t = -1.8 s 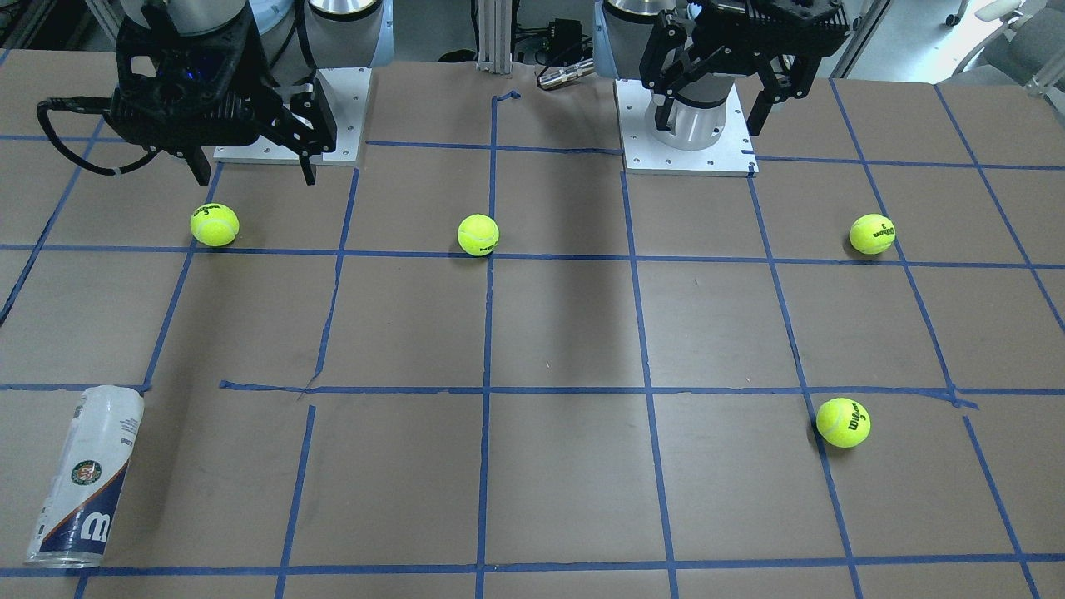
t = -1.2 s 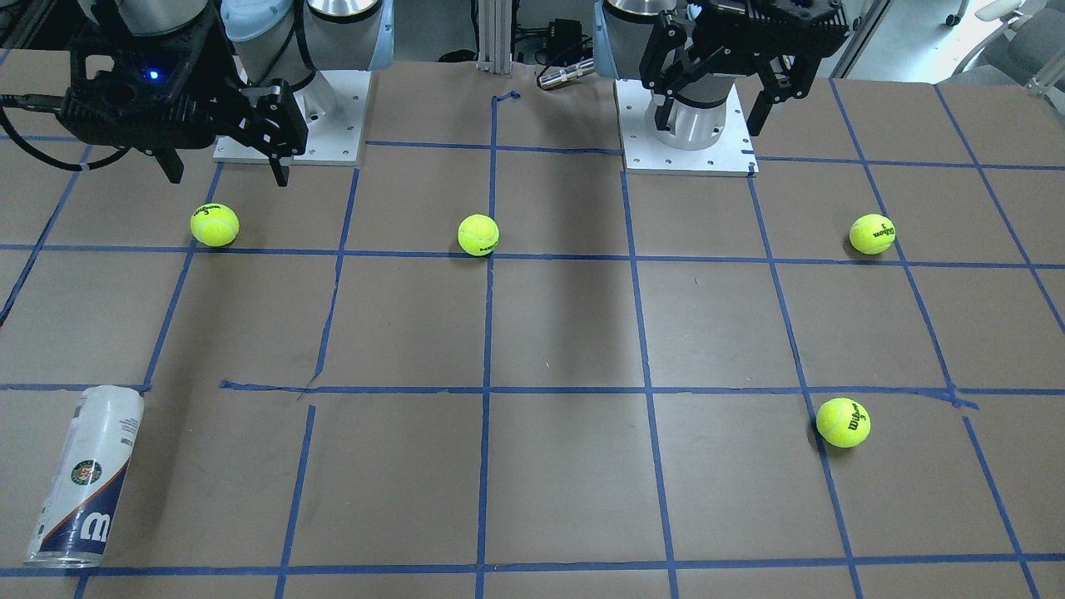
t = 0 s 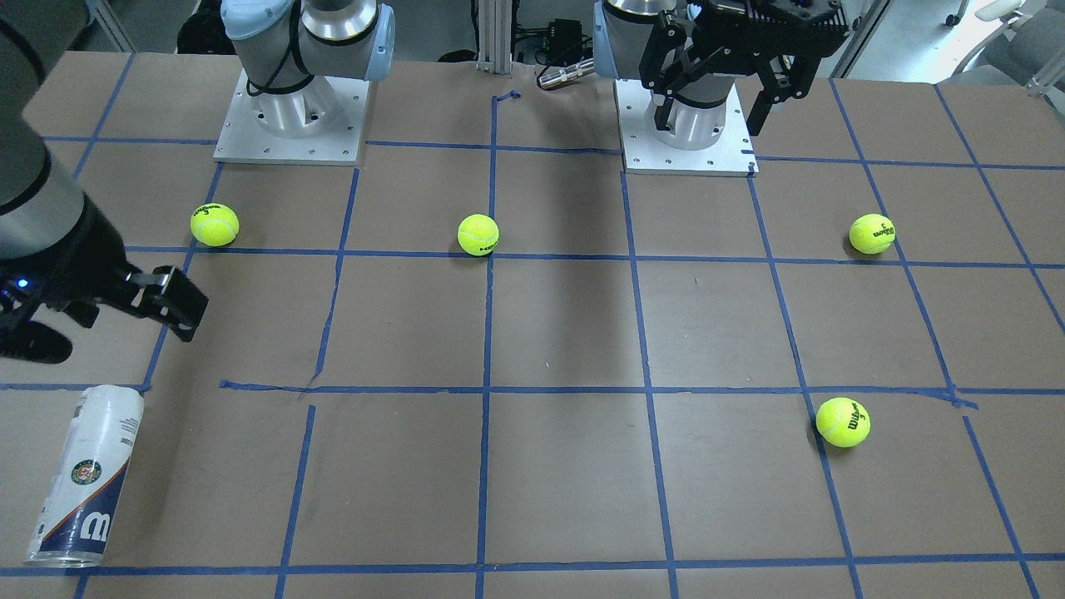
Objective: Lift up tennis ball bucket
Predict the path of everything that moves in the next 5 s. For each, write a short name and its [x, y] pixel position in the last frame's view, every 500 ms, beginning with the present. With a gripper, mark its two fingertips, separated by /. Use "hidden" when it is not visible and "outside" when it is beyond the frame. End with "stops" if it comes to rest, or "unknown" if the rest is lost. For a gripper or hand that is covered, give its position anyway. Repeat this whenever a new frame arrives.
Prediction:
clear Wilson tennis ball can: [87, 476] [87, 476] [87, 476] [87, 476] [87, 476] [87, 476] [103, 470] [138, 457] [174, 445] [257, 450] [361, 464]
robot's right gripper: [190, 330]/[99, 318] [95, 448]/[7, 433] [77, 521]/outside [99, 533]/[21, 534] [110, 541]/[35, 544] [110, 547]/[39, 551] [104, 544]/[44, 549] [97, 545]/[33, 551] [188, 515]/[121, 535] [341, 479]/[288, 521] [450, 468]/[420, 519]

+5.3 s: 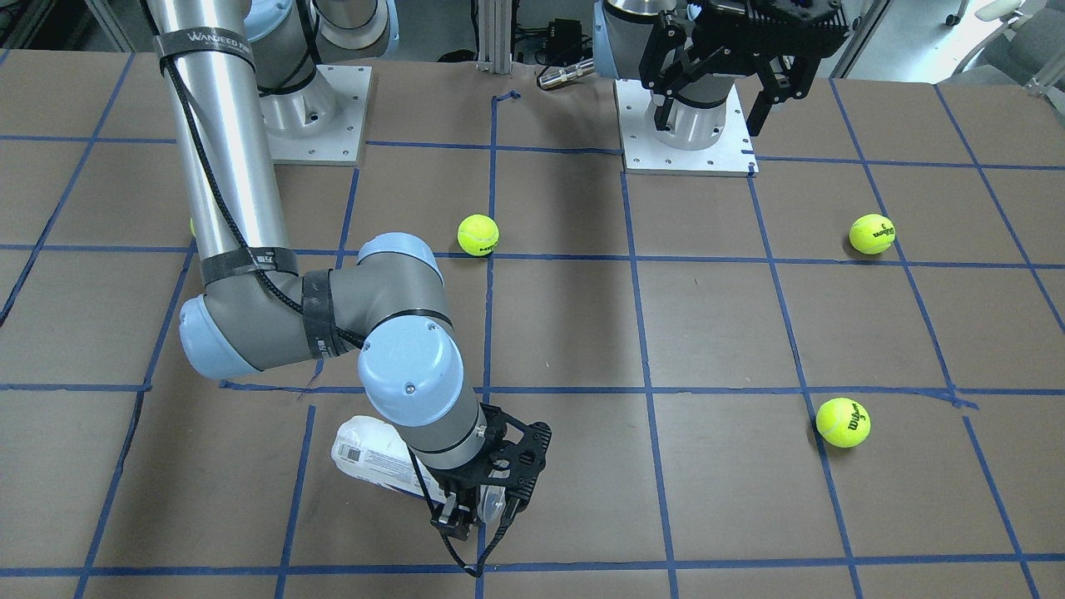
clear Wilson tennis ball can: [416, 471] [463, 462] [490, 456] [506, 450] [521, 445] stops
robot's left gripper: [746, 134]/[661, 129] [746, 134]/[662, 129] [746, 133]/[662, 128] [743, 135]/[659, 130] [735, 142]/[652, 135] [704, 215]/[632, 200] [682, 356]/[620, 341] [661, 430]/[610, 409] [625, 445]/[584, 428] [596, 436]/[571, 425] [573, 429]/[568, 426]
robot's right gripper: [496, 463]/[476, 516] [546, 442]/[542, 493] [567, 431]/[567, 480] [592, 409]/[594, 471] [556, 432]/[549, 499] [444, 439]/[409, 513] [368, 368]/[301, 431] [336, 273]/[251, 324] [325, 232]/[235, 268] [310, 211]/[220, 244] [285, 213]/[190, 243]

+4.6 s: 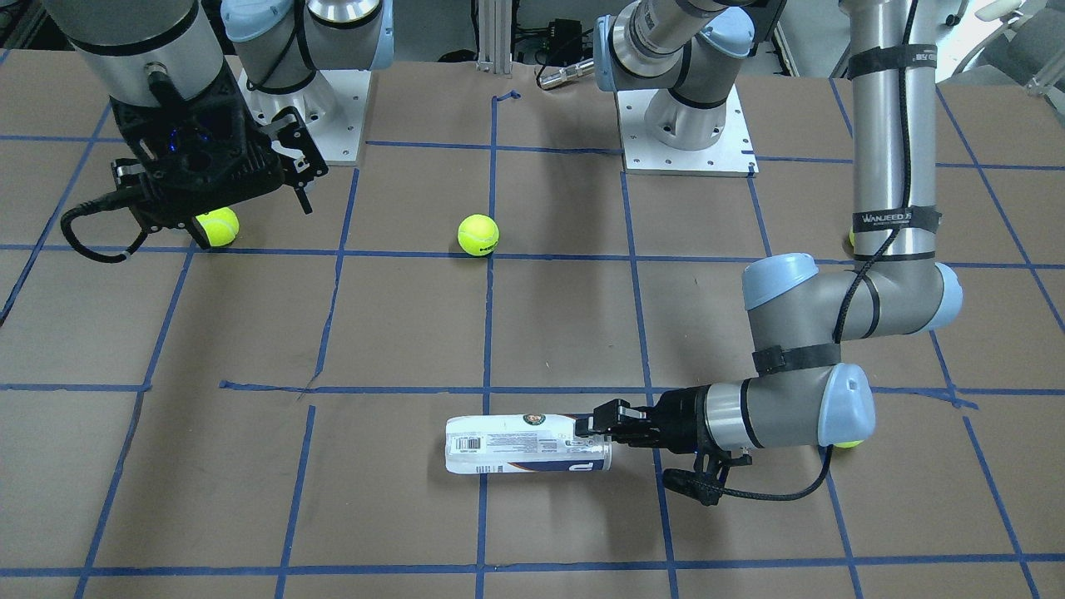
clear Wilson tennis ball can: [527, 444] [521, 438] [525, 440] [551, 450] [571, 441] [585, 440] [585, 439] [569, 439] stops
robot's left gripper: [591, 434]/[572, 426] [571, 427]/[566, 425] [541, 407]/[539, 406] [556, 415]/[552, 414] [556, 398]/[551, 397] [566, 399]/[562, 398] [558, 401]/[554, 401] [546, 401]/[541, 400] [572, 399]/[515, 386] [593, 360]/[507, 343] [631, 237]/[544, 222]
robot's right gripper: [305, 210]/[213, 242] [284, 213]/[189, 243] [285, 213]/[190, 243] [283, 213]/[189, 243] [270, 217]/[175, 245] [266, 200]/[170, 220] [286, 207]/[188, 218] [288, 217]/[195, 213] stops

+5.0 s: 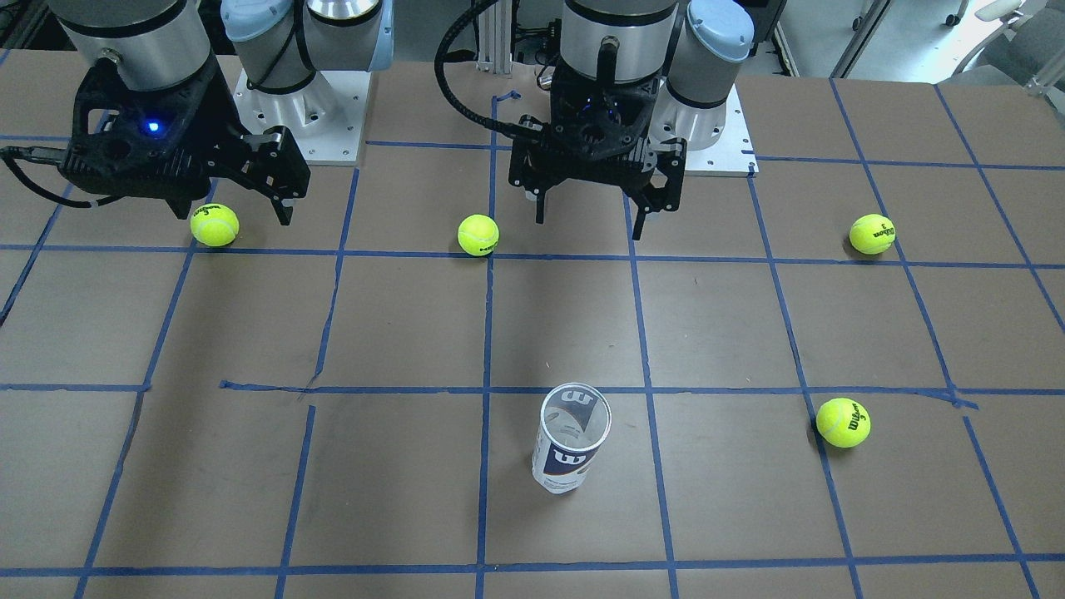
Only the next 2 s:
robot's left gripper: [630, 239]/[543, 224] [655, 213]/[570, 201] [745, 182]/[660, 174] [755, 162]/[672, 155] [773, 174]/[688, 169]

